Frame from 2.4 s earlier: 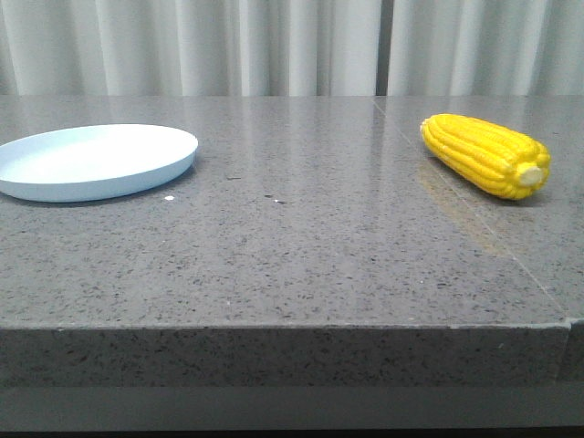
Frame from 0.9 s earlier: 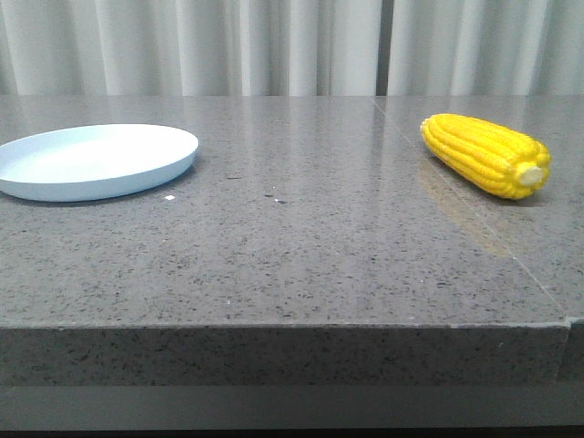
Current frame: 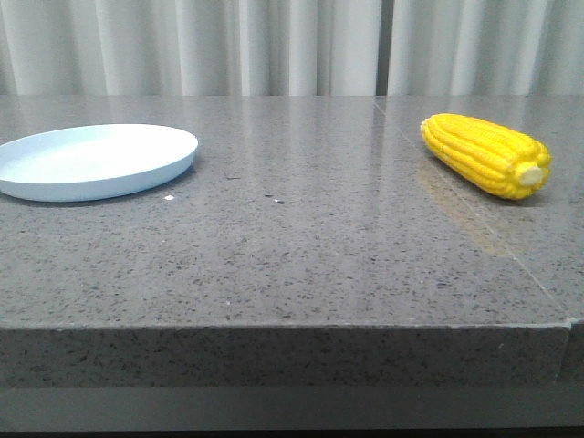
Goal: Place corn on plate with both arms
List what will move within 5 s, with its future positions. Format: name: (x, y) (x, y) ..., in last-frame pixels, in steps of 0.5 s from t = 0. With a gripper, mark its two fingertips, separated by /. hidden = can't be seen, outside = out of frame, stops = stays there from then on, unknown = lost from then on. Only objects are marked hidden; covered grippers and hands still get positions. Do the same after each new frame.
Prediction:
light blue plate: (93, 162) (93, 162) (93, 162) (93, 162) (102, 164) (150, 134) (214, 102) (251, 132) (288, 162) (303, 174) (303, 174)
robot's left gripper: outside outside outside/(4, 58) outside/(50, 137) outside/(31, 132) (25, 97)/(28, 97) (172, 28)/(174, 28) (217, 105)/(219, 105) (199, 83)/(236, 79) outside outside

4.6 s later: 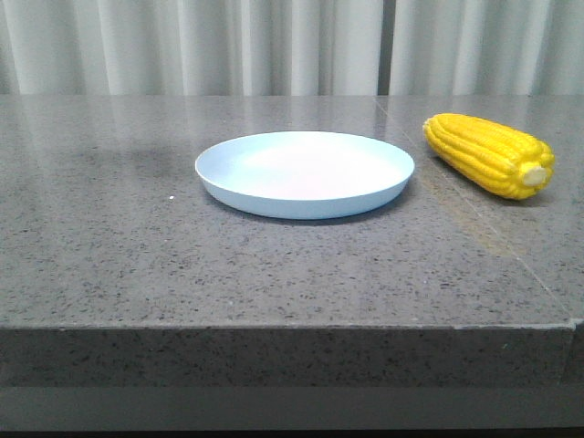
yellow corn cob: (486, 155) (486, 155) (486, 155) (486, 155) (486, 155) (486, 155) (486, 155) (486, 155) (486, 155) (492, 130) (402, 75)
robot's right gripper: outside outside outside outside outside outside outside (543, 5)/outside (457, 134)/(528, 137) (475, 123)/(519, 126) (396, 21)/(445, 26)

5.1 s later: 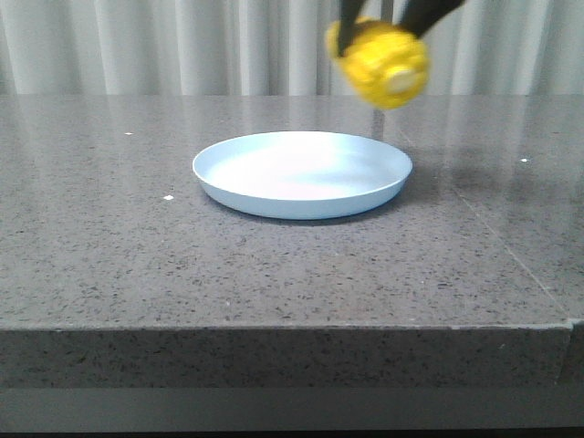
yellow corn cob: (379, 62) (310, 128) (318, 152) (328, 154) stops
robot's right gripper: (347, 30)/(396, 36) (284, 118)/(330, 122) (279, 125)/(339, 131) outside outside outside outside stops

